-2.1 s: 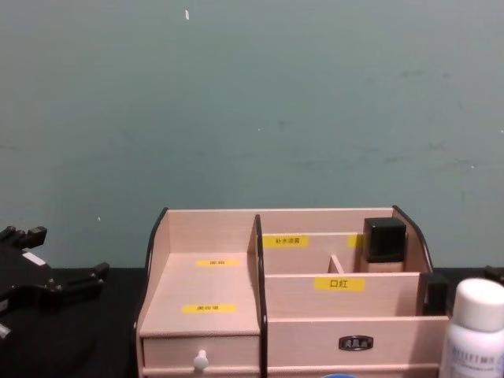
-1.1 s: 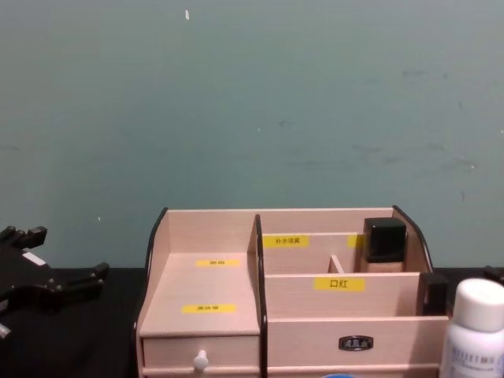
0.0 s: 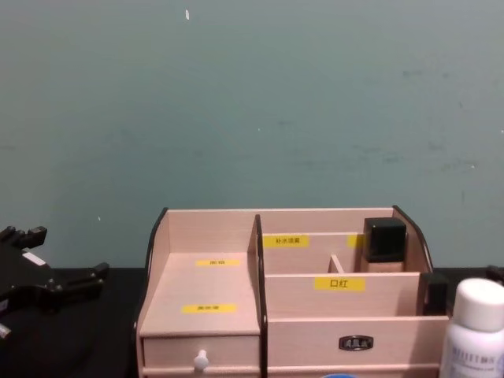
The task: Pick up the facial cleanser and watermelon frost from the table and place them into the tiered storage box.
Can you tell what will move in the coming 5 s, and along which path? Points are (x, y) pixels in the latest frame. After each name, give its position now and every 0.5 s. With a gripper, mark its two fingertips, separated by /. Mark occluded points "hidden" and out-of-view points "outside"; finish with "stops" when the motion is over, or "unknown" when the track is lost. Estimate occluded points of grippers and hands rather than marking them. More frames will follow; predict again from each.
robot's right gripper: (495, 275)/outside outside outside outside outside outside (449, 376)/(497, 332) (436, 374)/(484, 330) (430, 374)/(478, 330) (432, 369)/(475, 331) (439, 363)/(468, 337)

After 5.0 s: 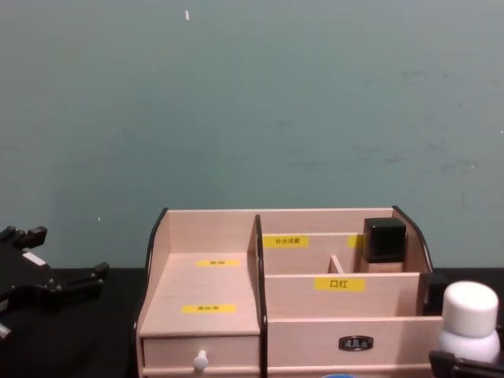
white spray bottle: (466, 365) (460, 343) (443, 311) (382, 234) (344, 190) (319, 183) (312, 190) (312, 206) (305, 224) (305, 239) (302, 242)
robot's right gripper: (439, 363)/(468, 337) (438, 360)/(467, 334) (429, 302)/(458, 283) (362, 214)/(393, 201) (320, 162)/(352, 151) (299, 166)/(330, 157) (291, 170)/(322, 161) (292, 188)/(322, 178) (285, 209)/(314, 198) (286, 225)/(315, 214) (286, 230)/(316, 218)

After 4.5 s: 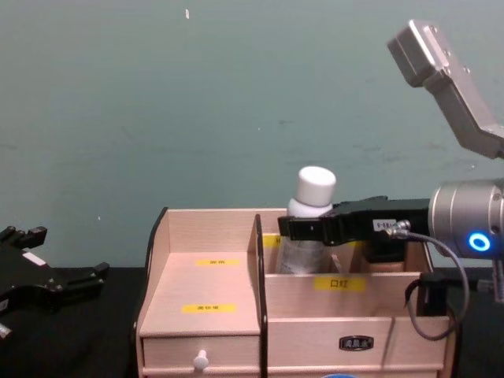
white spray bottle: (305, 239) (302, 242) (298, 245) (295, 248) stops
robot's right gripper: (286, 225)/(315, 214) (286, 230)/(316, 218) (279, 230)/(327, 211) (294, 188)/(345, 168) (344, 225)/(397, 197) (393, 356)/(451, 309) outside outside outside outside outside

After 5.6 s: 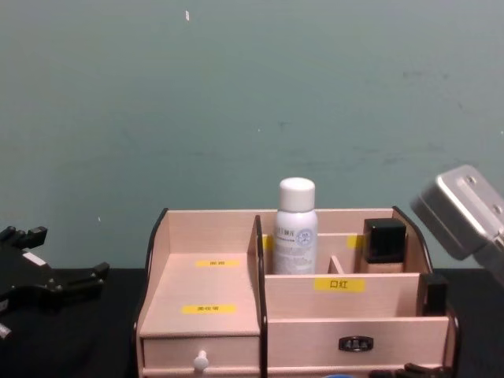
clear jar with blue lid: (339, 376) (339, 376) (339, 376) (337, 375) (335, 374) (293, 349) (242, 317) (211, 272) (212, 272) stops
robot's right gripper: outside outside outside outside outside outside/(349, 349) (223, 308)/(271, 277) (193, 262)/(241, 239) (192, 261)/(237, 238) (194, 261)/(238, 239) (198, 267)/(242, 244)

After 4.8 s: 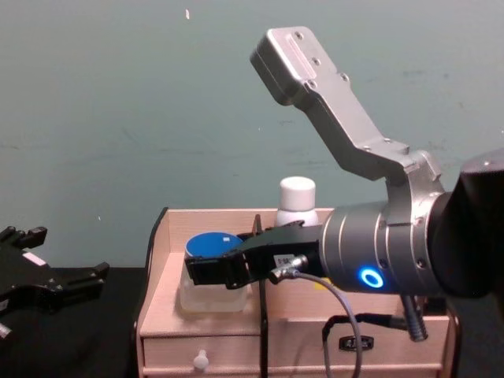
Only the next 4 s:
robot's right gripper: (197, 265)/(241, 243) (197, 267)/(242, 244) (188, 268)/(251, 236) (209, 187)/(277, 153) (372, 105)/(451, 78) (472, 173)/outside (472, 257)/outside (473, 251)/outside (473, 249)/outside

